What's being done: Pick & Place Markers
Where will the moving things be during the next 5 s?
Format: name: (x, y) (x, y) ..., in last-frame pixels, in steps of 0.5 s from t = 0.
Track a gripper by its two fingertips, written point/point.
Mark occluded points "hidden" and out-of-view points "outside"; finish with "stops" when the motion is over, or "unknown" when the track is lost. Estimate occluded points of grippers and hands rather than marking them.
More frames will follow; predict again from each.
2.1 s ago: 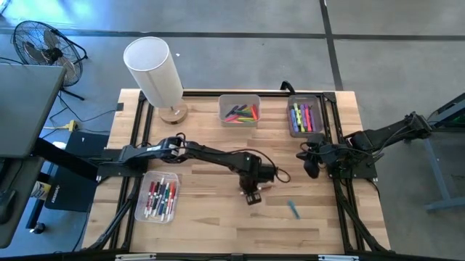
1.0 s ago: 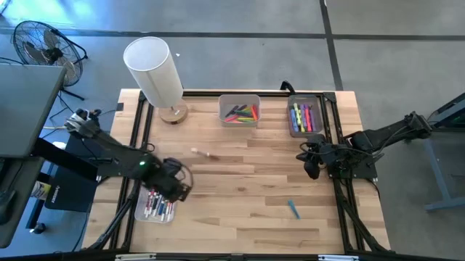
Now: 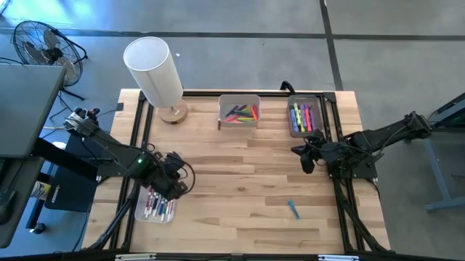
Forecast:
robot's left gripper: (179, 175)/(179, 175) (187, 180)/(187, 180) (191, 188)/(191, 188) (188, 188)/(188, 188) (185, 192)/(185, 192) (185, 192)/(185, 192) (193, 183)/(193, 183) (210, 161)/(210, 161) (218, 137)/(222, 140) stops
robot's right gripper: (291, 150)/(291, 150) (290, 155)/(290, 155) (283, 178)/(283, 178) (290, 200)/(290, 200) (291, 206)/(297, 201) (294, 209)/(296, 208) (281, 193)/(282, 192) (245, 136)/(246, 135) (237, 102)/(237, 101) (236, 102)/(238, 97) (235, 109)/(238, 102)

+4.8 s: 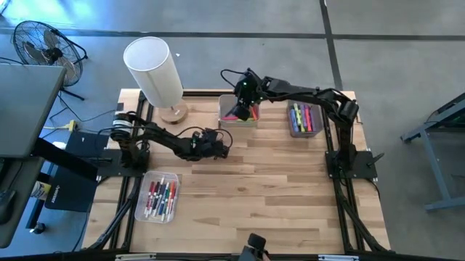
white marker with brown cap: (219, 119) (219, 119) (219, 119) (219, 119) (219, 119) (219, 120) (219, 122) (219, 123) (212, 134) (206, 144) (204, 146)
robot's left gripper: (216, 137)/(222, 140) (213, 132)/(219, 135) (212, 127)/(218, 129) (210, 125)/(216, 126) (209, 123)/(216, 125) (212, 121)/(218, 123) (213, 121)/(213, 122) (212, 134)/(213, 134) (204, 157)/(205, 158) (203, 158)/(209, 160) (203, 145)/(209, 147)
robot's right gripper: (234, 106)/(237, 100) (235, 107)/(237, 101) (235, 105)/(237, 99) (235, 105)/(237, 99) (234, 105)/(237, 98) (234, 104)/(236, 98) (234, 104)/(236, 98) (234, 105)/(237, 99) (235, 106)/(238, 100) (239, 110)/(242, 104) (242, 113)/(244, 107)

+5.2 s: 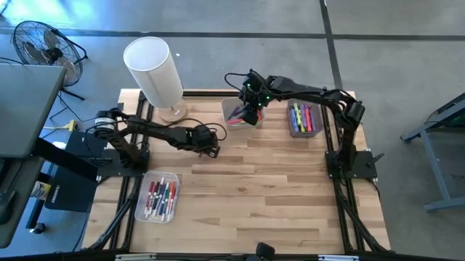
white marker with brown cap: (205, 145) (204, 146) (200, 152) hidden hidden hidden hidden (154, 199) stops
robot's left gripper: (203, 146)/(208, 149) (203, 150)/(203, 151) (200, 152)/(201, 153) (179, 177)/(180, 178) (158, 195)/(159, 196) (155, 194)/(161, 197) (177, 179)/(180, 183) (207, 159)/(207, 159) (204, 141)/(204, 141) (208, 133)/(208, 133) (209, 136)/(209, 136)
robot's right gripper: (243, 115)/(245, 109) (242, 115)/(244, 109) (243, 112)/(245, 107) (239, 127)/(241, 121) (234, 139)/(237, 134) (239, 150)/(242, 144) (251, 156)/(252, 154) (254, 156)/(254, 156) (280, 150)/(280, 150) (292, 153)/(292, 153) (295, 149)/(295, 149)

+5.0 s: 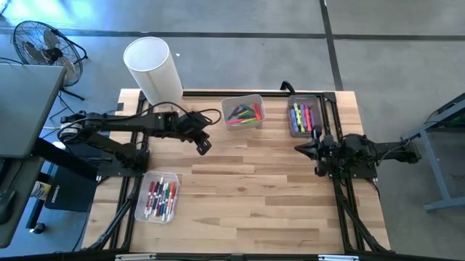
robot's left gripper: (209, 136)/(209, 136) (213, 140)/(213, 140) (209, 139)/(209, 139) (194, 153)/(194, 153) (183, 157)/(183, 157) stops

